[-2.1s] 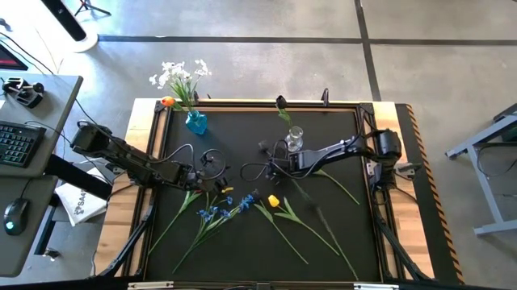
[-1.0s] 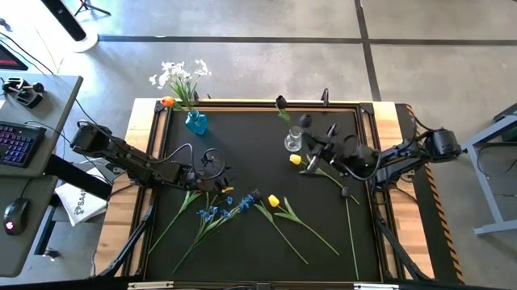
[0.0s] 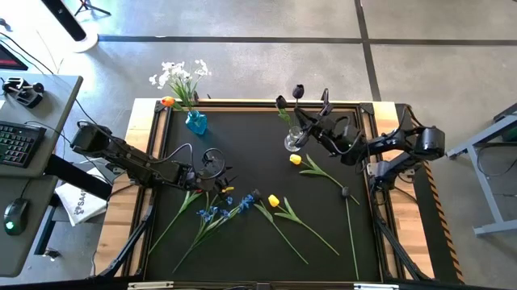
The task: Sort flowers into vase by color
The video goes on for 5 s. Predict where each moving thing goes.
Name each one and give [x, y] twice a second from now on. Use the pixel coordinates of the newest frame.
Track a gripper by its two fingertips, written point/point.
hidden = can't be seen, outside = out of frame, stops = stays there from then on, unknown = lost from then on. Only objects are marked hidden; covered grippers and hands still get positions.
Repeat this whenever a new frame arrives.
dark purple tulip: [297, 112] [294, 114] [290, 116] [288, 118] stops
left gripper: [238, 176]/[233, 167] [238, 176]/[233, 167] [238, 176]/[233, 167] [238, 176]/[233, 167] [238, 176]/[233, 167] [238, 176]/[233, 167] [238, 176]/[233, 167] [237, 180]/[233, 170] [216, 199]/[210, 188] [198, 208]/[193, 199] [192, 205]/[188, 199]
right gripper: [295, 111]/[297, 109] [292, 114]/[294, 112] [289, 117]/[291, 115] [288, 118]/[290, 115] [288, 121]/[291, 115] [292, 131]/[300, 118] [303, 148]/[309, 136] [302, 171]/[309, 159] stops

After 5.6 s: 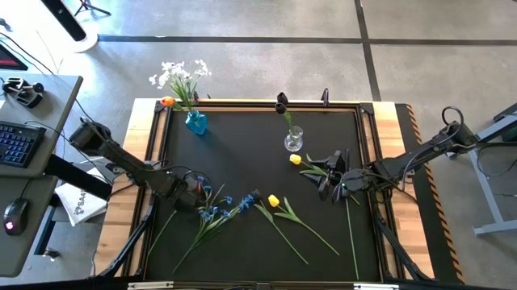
orange tulip: [179, 209] [180, 173] [181, 137] [182, 107] [182, 94] [180, 91] [179, 92] [181, 96] [184, 97] stops
left gripper: [185, 201]/[183, 199] [185, 168]/[183, 165] [185, 134]/[183, 131] [185, 107]/[183, 105] [185, 97]/[182, 95] [183, 94]/[181, 92] [181, 93]/[179, 91] [181, 95]/[180, 92] [185, 96]/[183, 93] [188, 96]/[186, 93] [200, 108]/[190, 95]

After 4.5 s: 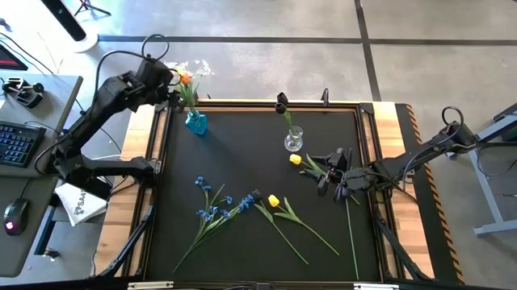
dark purple tulip: [350, 229] [350, 229] [350, 229] [350, 229] [350, 229] [350, 229] [350, 229] [350, 229] [342, 226] [322, 210] [314, 173]
left gripper: [188, 96]/[186, 93] [200, 108]/[190, 95] [219, 146]/[213, 130] [226, 187]/[226, 170] [221, 194]/[224, 177] [222, 186]/[225, 170] [225, 185]/[225, 169] stops
right gripper: [305, 170]/[311, 158] [305, 170]/[311, 158] [304, 171]/[310, 158] [301, 176]/[308, 163] [309, 191]/[317, 178] [328, 202]/[337, 193] [335, 205]/[344, 199] [342, 207]/[351, 205] [335, 206]/[338, 205] [305, 198]/[308, 195] [302, 170]/[304, 166]

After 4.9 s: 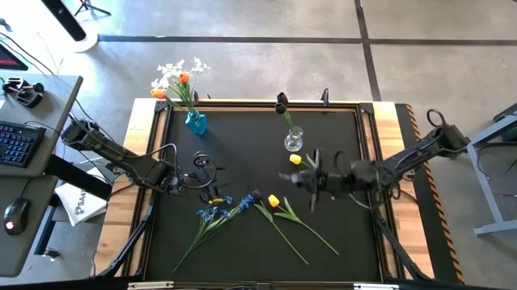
dark purple tulip: [314, 184] [312, 129] [312, 115] [312, 112] [307, 112] [303, 112] [298, 112] stops
left gripper: [228, 184]/[225, 168] [228, 184]/[225, 168] [228, 184]/[225, 168] [229, 184]/[225, 168] [229, 184]/[225, 168] [229, 184]/[225, 168] [229, 184]/[225, 168] [229, 184]/[225, 168] [231, 188]/[226, 172] [238, 190]/[233, 175] [239, 188]/[232, 173]
right gripper: [301, 180]/[302, 177] [310, 126]/[312, 123] [313, 112]/[315, 109] [314, 107]/[317, 105] [306, 111]/[310, 106] [299, 116]/[303, 107] [291, 120]/[296, 108] [287, 162]/[291, 151] [303, 177]/[309, 161] [309, 176]/[317, 162] [309, 176]/[317, 164]

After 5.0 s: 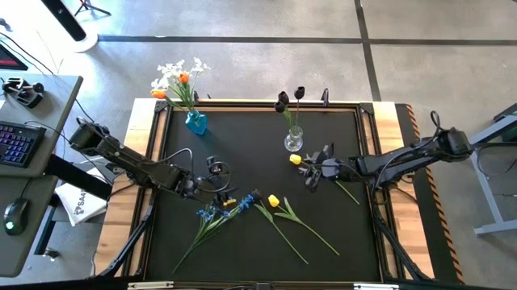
yellow tulip: [320, 173] [320, 173] [322, 173] [299, 177] [284, 169] [272, 172] [263, 176] [261, 170] [242, 147] [211, 108] [201, 88]
left gripper: [239, 188]/[232, 173] [243, 183]/[242, 168] [245, 182]/[243, 168] [244, 188]/[243, 174] [248, 187]/[247, 171] [264, 183]/[262, 169] [269, 184]/[267, 172] [263, 176]/[261, 169] [242, 152]/[240, 149] [211, 113]/[208, 111] [201, 94]/[199, 91]
right gripper: [309, 176]/[317, 164] [313, 174]/[320, 165] [315, 171]/[317, 168] [289, 173]/[291, 171] [282, 168]/[283, 166] [273, 172]/[274, 169] [266, 178]/[266, 173] [269, 181]/[269, 171] [270, 182]/[270, 168] [267, 181]/[267, 168] [263, 183]/[263, 170]

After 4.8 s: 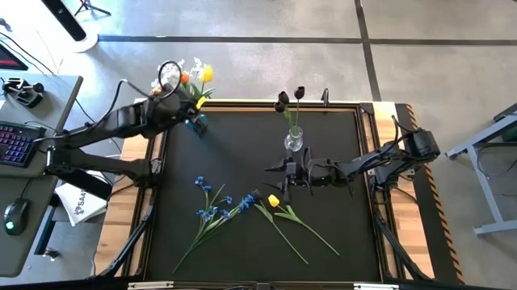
yellow tulip: [203, 90] [199, 84] [197, 83] [196, 83] [194, 84] [192, 86] stops
left gripper: [203, 97]/[200, 94] [199, 90]/[197, 87] [198, 87]/[195, 85] [197, 88]/[194, 86] [198, 90]/[193, 86] [205, 95]/[192, 85] [215, 115]/[199, 99] [227, 169]/[223, 153] [228, 174]/[223, 158] stops
right gripper: [263, 183]/[263, 170] [263, 183]/[263, 170] [263, 183]/[263, 170] [263, 183]/[263, 170] [263, 183]/[263, 170] [263, 183]/[263, 170] [263, 183]/[263, 171] [264, 194]/[267, 181] [265, 211]/[271, 198] [268, 219]/[274, 208] [273, 215]/[277, 207]

